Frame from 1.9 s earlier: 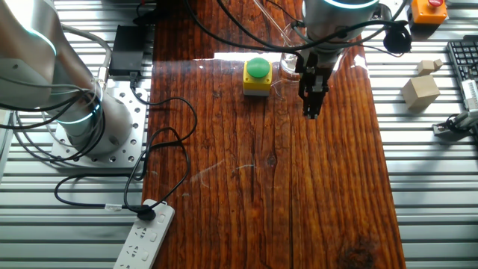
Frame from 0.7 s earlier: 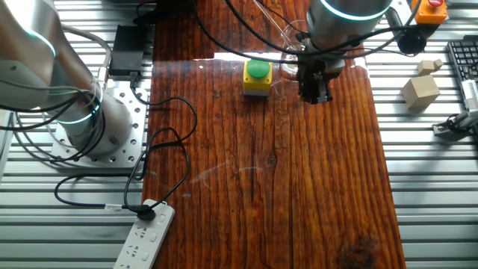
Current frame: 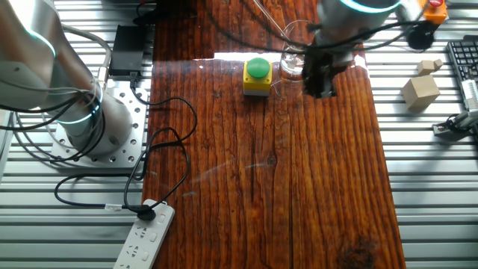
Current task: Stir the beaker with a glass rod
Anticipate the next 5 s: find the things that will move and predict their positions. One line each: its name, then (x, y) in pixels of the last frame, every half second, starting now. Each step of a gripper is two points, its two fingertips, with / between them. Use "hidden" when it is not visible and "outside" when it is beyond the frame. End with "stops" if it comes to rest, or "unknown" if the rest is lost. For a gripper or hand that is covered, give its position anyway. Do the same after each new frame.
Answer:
gripper: (311, 89)/(311, 89) (336, 72)/(336, 72) (343, 67)/(343, 67) (337, 59)/(337, 59) (336, 56)/(336, 56) (334, 57)/(334, 57) (336, 56)/(336, 56) (335, 56)/(335, 56) (334, 55)/(334, 55) (320, 34)/(320, 34) (307, 23)/(307, 29)

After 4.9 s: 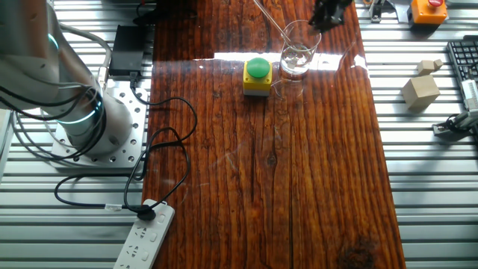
gripper: (311, 27)/(311, 31) (298, 21)/(298, 27) (294, 16)/(294, 23) (292, 16)/(292, 22) (293, 16)/(293, 22) (285, 16)/(284, 22) (281, 16)/(280, 22) (279, 16)/(278, 22) (280, 16)/(279, 22) stops

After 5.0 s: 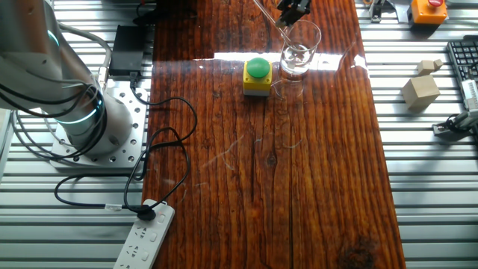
gripper: (281, 12)/(279, 25) (278, 12)/(277, 25) (271, 12)/(269, 25) (268, 13)/(267, 25) (267, 16)/(267, 22) (267, 16)/(266, 23) (267, 16)/(266, 23) (267, 17)/(266, 22) stops

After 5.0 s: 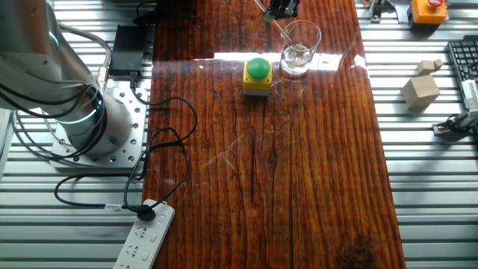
gripper: (268, 17)/(268, 19) (272, 14)/(272, 16) (271, 13)/(271, 15) (272, 12)/(271, 14) (276, 8)/(276, 10) (273, 8)/(273, 10) (274, 4)/(274, 7) (272, 3)/(272, 5) (273, 2)/(273, 4) (275, 5)/(275, 7) (275, 9)/(276, 11)

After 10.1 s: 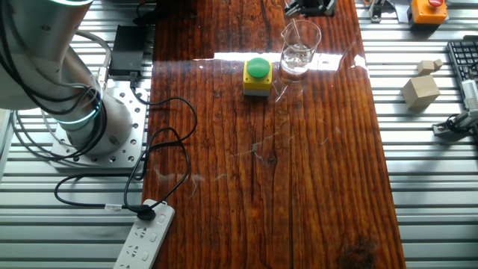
glass stirring rod: (297, 31) (294, 31) (291, 30) (289, 30) (289, 29) (290, 28) (287, 28) (284, 28) stops
gripper: (287, 14)/(287, 16) (281, 14)/(282, 16) (280, 14)/(280, 16) (276, 15)/(276, 17) (277, 13)/(277, 16) (275, 13)/(275, 15) (272, 14)/(272, 16) (269, 15)/(269, 17) stops

